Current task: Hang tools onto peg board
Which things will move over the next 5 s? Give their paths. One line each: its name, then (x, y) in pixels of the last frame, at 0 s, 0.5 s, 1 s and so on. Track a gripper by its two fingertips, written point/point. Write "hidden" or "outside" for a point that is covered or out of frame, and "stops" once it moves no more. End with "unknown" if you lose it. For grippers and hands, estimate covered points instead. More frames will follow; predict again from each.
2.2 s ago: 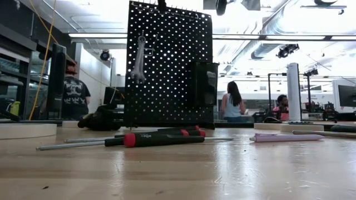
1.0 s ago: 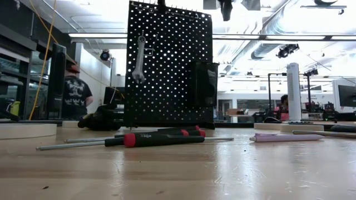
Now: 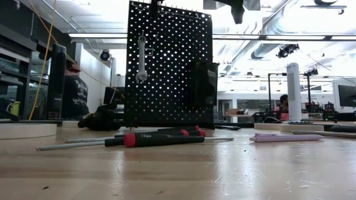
black pen: (227, 128) (227, 128) (227, 128) (227, 128) (227, 128) (226, 128) (226, 128) (227, 128) (227, 128) (237, 129) (254, 130)
black holder bin: (203, 84) (203, 84) (203, 84) (200, 84) (200, 84) (200, 83) (196, 79) stops
robot's left gripper: outside (171, 0)/(171, 0) (154, 20)/(154, 20) (154, 21)/(154, 21) (153, 24)/(153, 24) (152, 26)/(152, 26) (151, 28)/(151, 28) (148, 34)/(148, 34) stops
robot's right gripper: outside (247, 68)/(248, 69) (232, 108)/(232, 108) (224, 121)/(224, 121) (229, 122)/(229, 122) (228, 129)/(228, 129) (230, 137)/(230, 137) (235, 131)/(235, 131) (229, 115)/(229, 115) (233, 129)/(233, 129) (234, 136)/(234, 136)

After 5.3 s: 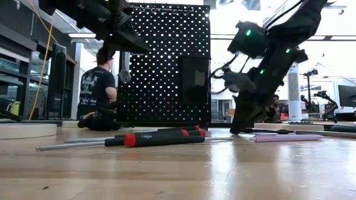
black pen: (265, 131) (263, 131) (261, 131) (256, 131) (250, 132) (250, 132) (250, 132) (250, 132) (245, 129) (241, 127) (240, 127)
robot's left gripper: (150, 41)/(150, 41) (187, 46)/(187, 46) (221, 30)/(221, 30) (216, 40)/(216, 40) (222, 65)/(222, 65) (240, 82)/(240, 82) (228, 92)/(232, 90) (227, 92)/(233, 90) (227, 92)/(233, 90) (218, 100)/(222, 99) (220, 97)/(223, 98)
robot's right gripper: (233, 132)/(233, 132) (276, 112)/(276, 112) (260, 125)/(260, 125) (240, 129)/(240, 129) (260, 111)/(260, 111) (280, 122)/(280, 122) (277, 126)/(277, 126) (274, 126)/(274, 126) (276, 128)/(276, 128) (274, 135)/(274, 135) (274, 135)/(274, 135)

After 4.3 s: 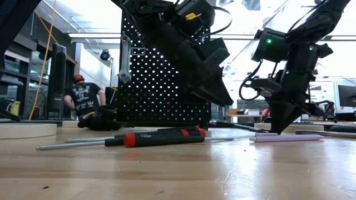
black pen: (241, 127) (240, 127) (240, 127) (240, 127) (240, 127) (240, 127) (240, 127) (236, 121) (226, 107) hidden hidden
robot's left gripper: (226, 93)/(232, 91) (212, 103)/(216, 104) (217, 113)/(220, 116) (214, 111)/(215, 116) (219, 114)/(219, 118) (218, 114)/(219, 117) (215, 121)/(215, 121) (213, 114)/(213, 114) (207, 110)/(207, 110) (184, 45)/(184, 45) outside
robot's right gripper: (274, 134)/(274, 134) (274, 135)/(274, 135) (274, 135)/(274, 135) (273, 135)/(273, 135) (273, 135)/(273, 135) (273, 135)/(273, 135) (272, 134)/(272, 134) (265, 124)/(269, 126) (257, 98)/(264, 103) (248, 50)/(252, 59) outside/(223, 2)

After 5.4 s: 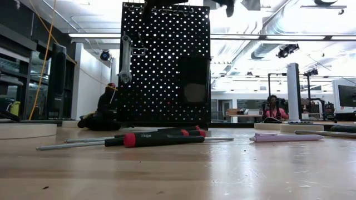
robot's left gripper: outside outside outside (175, 14)/(178, 11) (157, 47)/(161, 42) (157, 45)/(161, 39) (162, 39)/(165, 34) (177, 73)/(183, 67) (203, 64)/(210, 56) (202, 62)/(209, 51) (198, 65)/(205, 54)
robot's right gripper: outside outside outside outside (198, 25)/(199, 26) (193, 46)/(199, 48) (190, 28)/(199, 33) (227, 12)/(236, 18) (281, 51)/(278, 64) (278, 123)/(260, 121) (270, 155)/(261, 151)

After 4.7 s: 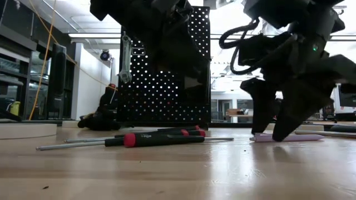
pink pen: (287, 137) (289, 138) (281, 108) (249, 39) hidden hidden hidden hidden hidden hidden (192, 7)
robot's left gripper: (201, 62)/(208, 51) (197, 65)/(204, 53) (179, 41)/(184, 33) (178, 11)/outside outside outside outside outside outside (195, 1)/outside outside
robot's right gripper: (276, 138)/(257, 133) (264, 154)/(263, 154) (257, 115)/(257, 115) (217, 15)/(217, 15) outside outside outside outside outside outside outside/(201, 3)

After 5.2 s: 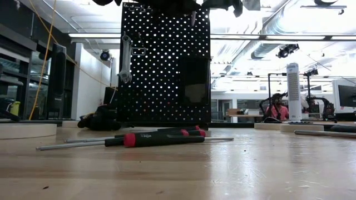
pink pen: (195, 6) (196, 4) (196, 2) (214, 95) (230, 137) (230, 137) (230, 137) (230, 137) (230, 137) (230, 137) (227, 137)
robot's left gripper: outside outside outside (191, 15)/(197, 10) (192, 29)/(195, 24) (202, 89)/(203, 87) (197, 93)/(198, 91) (185, 79)/(184, 76) (185, 77)/(185, 75) (186, 77)/(186, 76) (188, 77)/(189, 75)
robot's right gripper: outside/(201, 5) outside/(197, 2) outside (201, 5)/(201, 5) (206, 11)/(206, 11) (239, 51)/(239, 51) (262, 132)/(262, 132) (265, 126)/(265, 126) (261, 133)/(261, 133) (255, 117)/(255, 117) (251, 131)/(251, 131)

